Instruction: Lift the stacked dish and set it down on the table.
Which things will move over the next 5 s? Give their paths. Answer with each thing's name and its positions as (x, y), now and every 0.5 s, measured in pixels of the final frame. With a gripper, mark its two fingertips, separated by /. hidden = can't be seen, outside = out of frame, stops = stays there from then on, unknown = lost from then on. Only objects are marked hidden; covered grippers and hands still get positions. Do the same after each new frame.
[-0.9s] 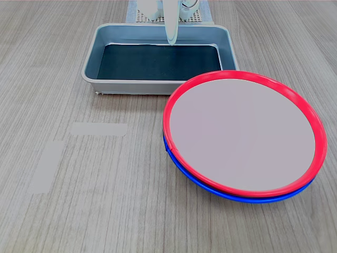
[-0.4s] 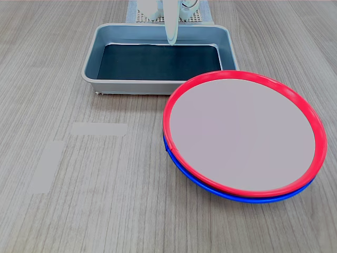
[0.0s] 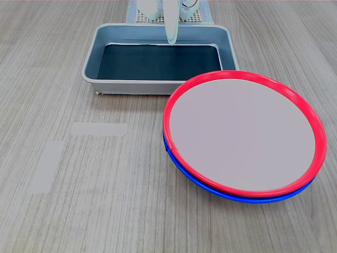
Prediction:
red-rimmed white dish: (245, 134) (245, 134) (245, 134) (246, 133) (247, 133) (250, 133) (254, 135) (250, 118) (169, 94) (60, 112) (64, 137)
white robot gripper: (171, 42)/(172, 45) (173, 41)/(174, 45) (193, 25)/(190, 32) (207, 53)/(196, 54) (220, 80)/(202, 75) (231, 98)/(207, 88) (228, 97)/(209, 86) (219, 77)/(207, 68) (156, 51)/(156, 46) (74, 72)/(86, 64) (75, 98)/(86, 89)

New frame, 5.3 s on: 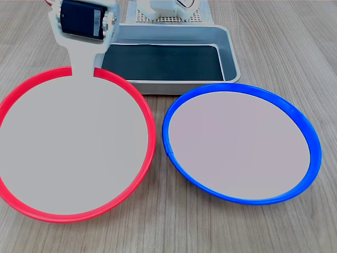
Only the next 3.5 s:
red-rimmed white dish: (73, 144) (77, 156) (80, 142) (83, 131) stops
white robot gripper: (82, 105)/(92, 95) (89, 119)/(98, 106) (98, 97)/(103, 88) (128, 47)/(130, 45) (162, 24)/(163, 26) (159, 38)/(160, 41) (157, 41)/(159, 44) (157, 41)/(158, 44)

